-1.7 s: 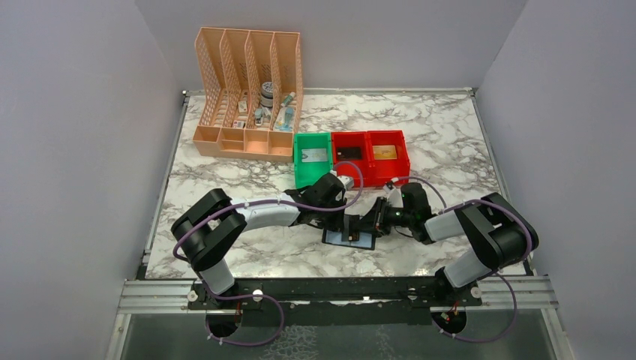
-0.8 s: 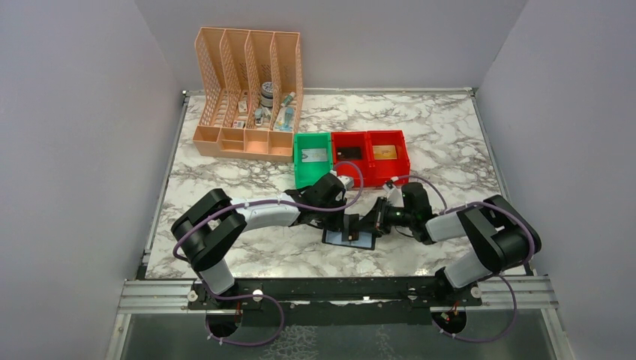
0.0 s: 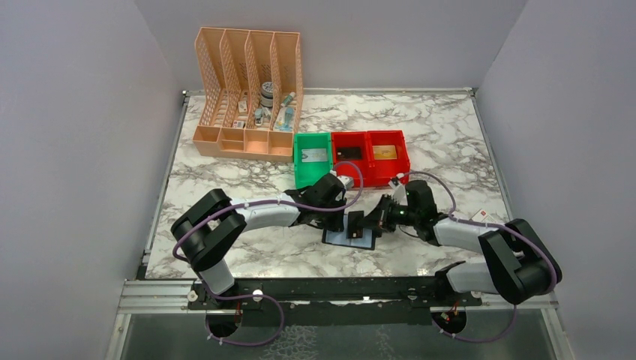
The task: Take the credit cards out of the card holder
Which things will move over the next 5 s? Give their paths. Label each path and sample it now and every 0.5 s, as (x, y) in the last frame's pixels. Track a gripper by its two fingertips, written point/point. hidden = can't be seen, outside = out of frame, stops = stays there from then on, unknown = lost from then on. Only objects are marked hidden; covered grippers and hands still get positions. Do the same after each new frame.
black credit card: (356, 225) (357, 227) (358, 229) (357, 229) (360, 223) (367, 208) (374, 187) (373, 168) (366, 155) hidden hidden
robot's left gripper: (341, 228)/(343, 228) (336, 227)/(338, 227) (329, 222)/(337, 224) (344, 230)/(350, 233) (345, 231)/(349, 233) (330, 211)/(343, 217) (295, 191)/(320, 197) (251, 177)/(282, 178) (244, 182)/(275, 183) stops
robot's right gripper: (358, 223)/(359, 224) (363, 218)/(363, 218) (362, 226)/(362, 226) (359, 227)/(361, 228) (359, 224)/(359, 225) (370, 205)/(371, 205) (377, 190)/(378, 190) (378, 170)/(379, 170) (364, 153)/(365, 153) (354, 157)/(355, 156) (350, 149)/(351, 148)

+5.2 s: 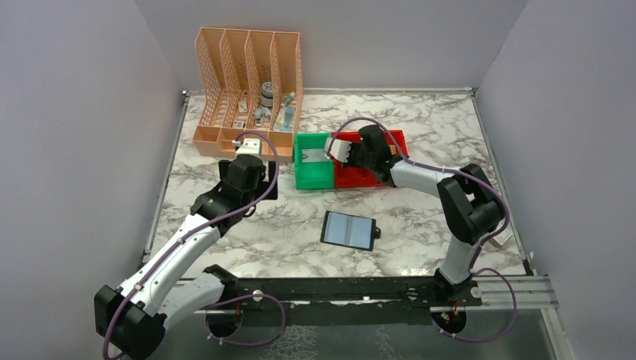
robot's left gripper: (239, 182)/(271, 183) (238, 182)/(270, 183) (238, 183)/(269, 184) (238, 183)/(269, 184) (237, 183)/(269, 184) (237, 184)/(269, 184) (237, 184)/(269, 184) (237, 184)/(269, 184) (238, 184)/(269, 185) (239, 184)/(271, 186) (293, 203)/(314, 207)
robot's right gripper: (349, 152)/(350, 151) (347, 149)/(347, 148) (347, 157)/(347, 153) (345, 155)/(348, 147) (351, 145)/(375, 137) (330, 214)/(346, 211) (336, 223)/(354, 221) (329, 222)/(349, 220) (333, 223)/(345, 222) (335, 226)/(340, 225) (336, 227)/(339, 227)

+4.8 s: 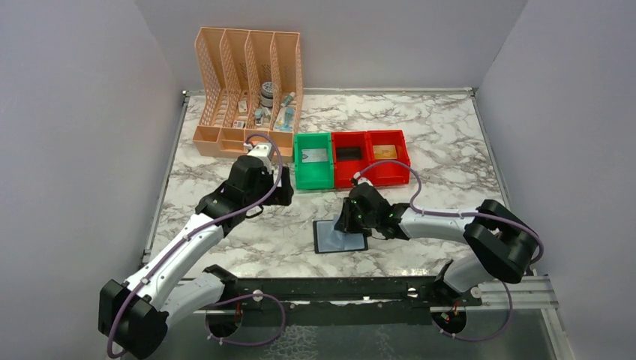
robot's left gripper: (265, 188)/(293, 191) (322, 221)/(340, 227) (329, 230)/(345, 235) (326, 230)/(340, 234) (331, 234)/(340, 237) (336, 233)/(344, 236) (352, 239)/(361, 242) (336, 217)/(349, 221) (276, 212)/(301, 209) (270, 215)/(297, 210) (270, 216)/(297, 211)
robot's right gripper: (336, 227)/(339, 227) (336, 227)/(339, 228) (336, 227)/(340, 228) (336, 226)/(341, 228) (336, 225)/(342, 227) (339, 216)/(347, 219) (362, 201)/(373, 205) (358, 207)/(369, 210) (326, 222)/(339, 220) (319, 229)/(334, 225) (319, 232)/(336, 228)

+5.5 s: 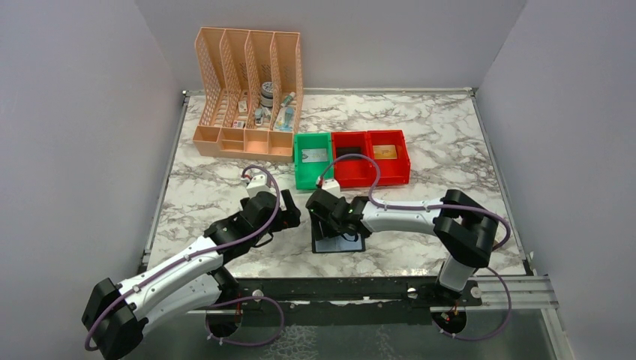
robot's left gripper: (272, 216)/(299, 211) (273, 216)/(300, 211) (300, 221)/(323, 222) (321, 229)/(338, 232) (322, 230)/(339, 235) (331, 232)/(344, 237) (347, 231)/(359, 236) (344, 222)/(360, 229) (281, 210)/(308, 208) (265, 215)/(292, 211) (268, 217)/(295, 213)
robot's right gripper: (318, 232)/(336, 227) (322, 228)/(333, 226) (324, 225)/(332, 225) (324, 224)/(331, 225) (325, 223)/(332, 225) (324, 222)/(334, 226) (352, 202)/(366, 209) (356, 204)/(371, 210) (319, 220)/(335, 218) (316, 228)/(333, 224) (316, 227)/(334, 223)

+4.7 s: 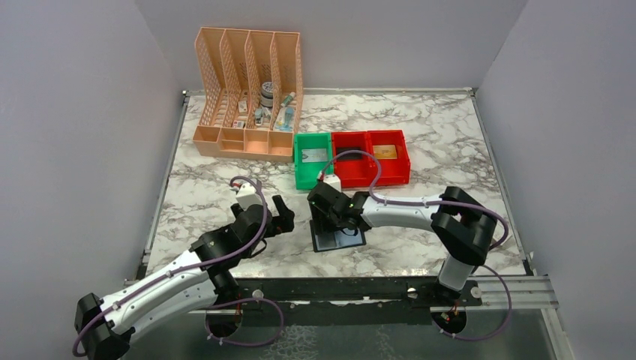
robot's left gripper: (265, 217)/(292, 213) (270, 218)/(298, 214) (280, 215)/(306, 213) (296, 220)/(320, 220) (294, 220)/(318, 220) (296, 221)/(319, 222) (296, 221)/(319, 222) (296, 219)/(319, 220) (296, 220)/(319, 222) (303, 224)/(324, 226) (313, 232)/(328, 235)

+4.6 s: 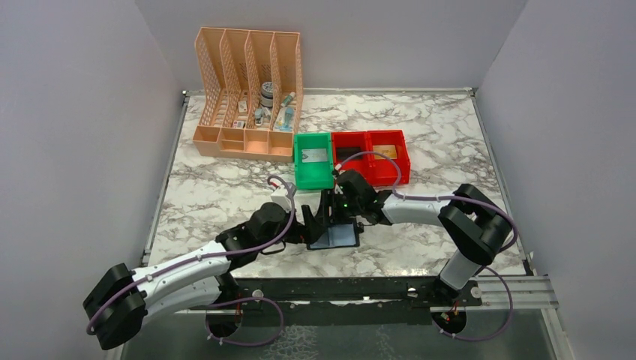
robot's left gripper: (305, 226)/(325, 228) (315, 234)/(329, 236) (314, 234)/(328, 236) (316, 230)/(330, 232) (317, 234)/(330, 235) (315, 233)/(329, 234) (293, 225)/(308, 224) (287, 226)/(303, 224) (303, 228)/(317, 228) (316, 231)/(328, 232) (318, 232)/(330, 233)

